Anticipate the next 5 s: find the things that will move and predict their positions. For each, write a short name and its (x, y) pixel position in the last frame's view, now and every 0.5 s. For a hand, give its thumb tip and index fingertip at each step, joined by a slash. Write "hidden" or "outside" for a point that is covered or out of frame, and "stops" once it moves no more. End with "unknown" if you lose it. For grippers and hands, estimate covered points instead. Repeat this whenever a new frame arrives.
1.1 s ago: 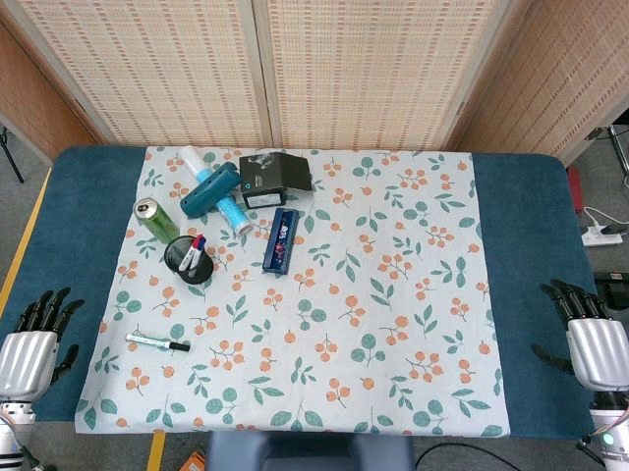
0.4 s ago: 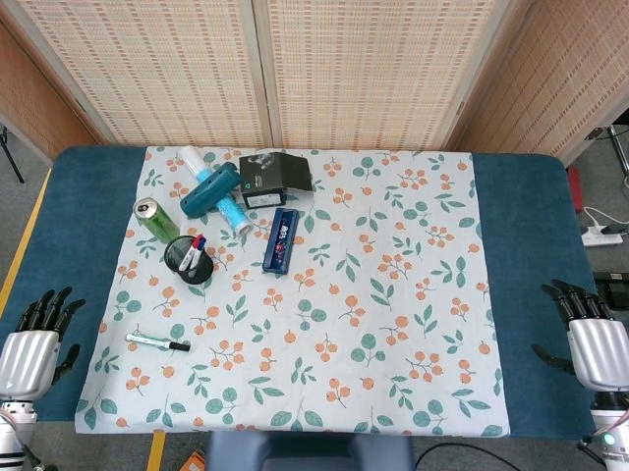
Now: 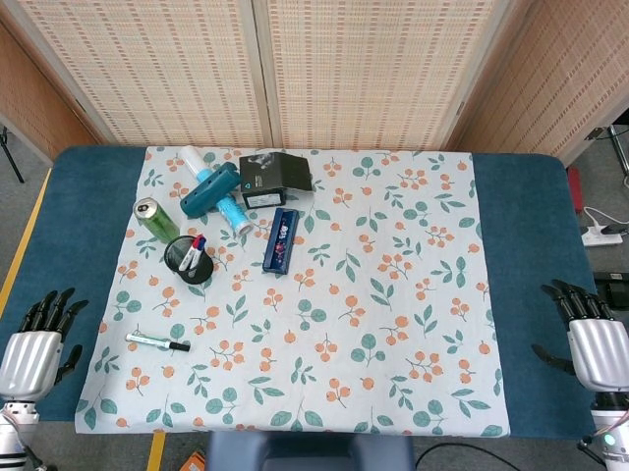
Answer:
green and white marker with black cap: (158, 342) (158, 342) (158, 342) (158, 343) (157, 346) (154, 344) (144, 324) (158, 281) (180, 257) (188, 254) (191, 256)
left robot hand: (80, 346)/(87, 301) (134, 352)/(146, 310) (168, 359)/(181, 327) (169, 357)/(178, 337) (171, 355)/(176, 342) (170, 351)/(173, 341) (157, 332)/(162, 323) (168, 288)/(172, 279) (187, 259)/(190, 249) (191, 250)/(193, 242) (186, 251)/(190, 229)
right robot hand: (533, 345)/(541, 286) (534, 346)/(543, 287) (534, 346)/(542, 287) (535, 346)/(543, 288) (536, 346)/(544, 290) (537, 345)/(545, 291) (538, 345)/(546, 292) (542, 345)/(550, 292) stops

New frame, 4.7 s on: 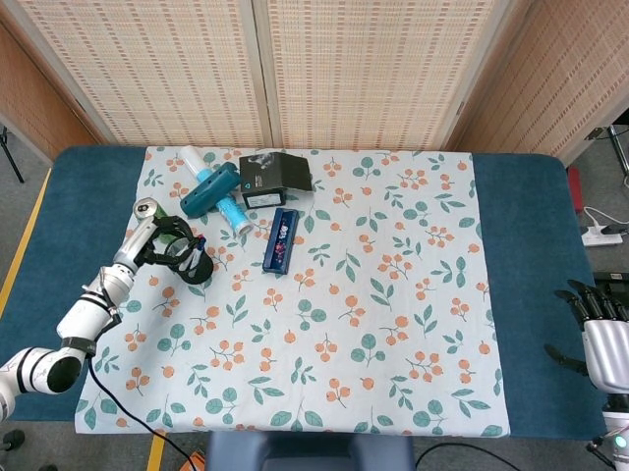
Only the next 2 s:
left robot hand: (192, 249)/(193, 241) (182, 252)/(189, 221) (139, 275)/(148, 232) (73, 318)/(79, 276) (61, 333)/(63, 290)

